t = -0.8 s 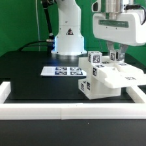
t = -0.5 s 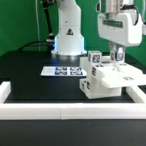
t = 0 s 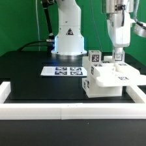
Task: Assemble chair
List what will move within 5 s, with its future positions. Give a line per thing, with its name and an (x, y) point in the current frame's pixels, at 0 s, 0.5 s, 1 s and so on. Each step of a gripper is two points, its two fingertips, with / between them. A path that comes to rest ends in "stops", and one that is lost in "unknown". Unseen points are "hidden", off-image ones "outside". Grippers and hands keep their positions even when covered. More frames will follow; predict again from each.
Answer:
white cube nut with markers: (118, 56) (120, 56) (120, 56) (120, 56) (120, 56) (119, 56) (119, 56) (119, 56) (120, 56) (121, 56) (122, 56)
gripper: (117, 56)/(118, 59) (119, 56)/(118, 59) (118, 55)/(120, 60) (113, 55)/(127, 59) (110, 55)/(130, 58) (112, 56)/(127, 58) (115, 56)/(124, 57) (116, 56)/(123, 58) (118, 56)/(122, 58) (119, 56)/(121, 58) (122, 56)/(121, 58)

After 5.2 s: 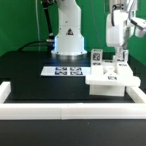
gripper: (123, 56)/(121, 58) (123, 55)/(122, 59) (119, 54)/(126, 59) (115, 55)/(131, 58) (113, 55)/(134, 57) (113, 56)/(133, 57) (118, 56)/(128, 57) (119, 56)/(127, 57) (121, 55)/(126, 57) (122, 55)/(124, 57) (125, 55)/(123, 57)

